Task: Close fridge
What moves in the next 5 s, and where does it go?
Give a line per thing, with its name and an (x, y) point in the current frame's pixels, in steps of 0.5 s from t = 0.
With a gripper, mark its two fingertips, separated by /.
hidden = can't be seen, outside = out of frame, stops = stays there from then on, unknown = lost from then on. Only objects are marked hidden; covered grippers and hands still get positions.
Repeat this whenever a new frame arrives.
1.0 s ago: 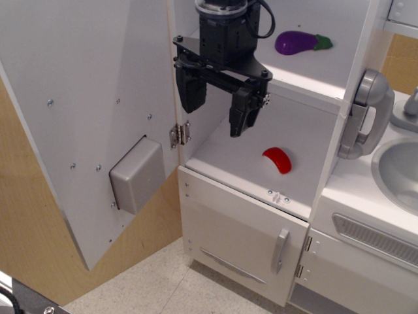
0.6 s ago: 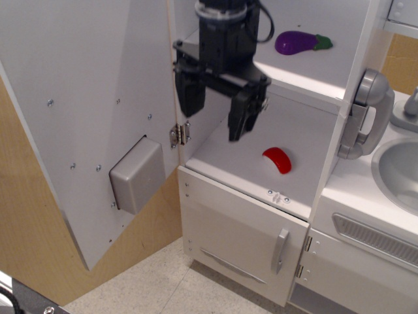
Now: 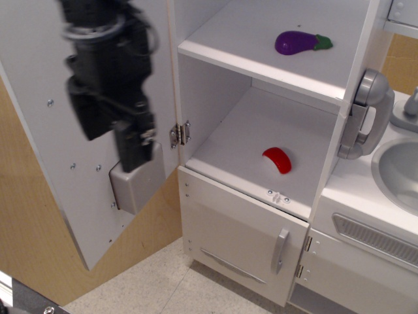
white fridge door: (98, 103) (98, 103) (98, 103) (98, 103) (96, 102) (98, 104) (105, 106) (126, 113) (178, 120) (218, 117) (237, 113)
black robot gripper: (93, 137)/(133, 169) (30, 131)/(57, 164) (0, 121)/(8, 152) (0, 83)/(4, 102) (0, 73)/(6, 88) (0, 74)/(12, 87) (18, 78)/(34, 92) (57, 86)/(76, 103) (80, 93)/(99, 122) (148, 93)/(188, 112) (189, 80)/(231, 98)

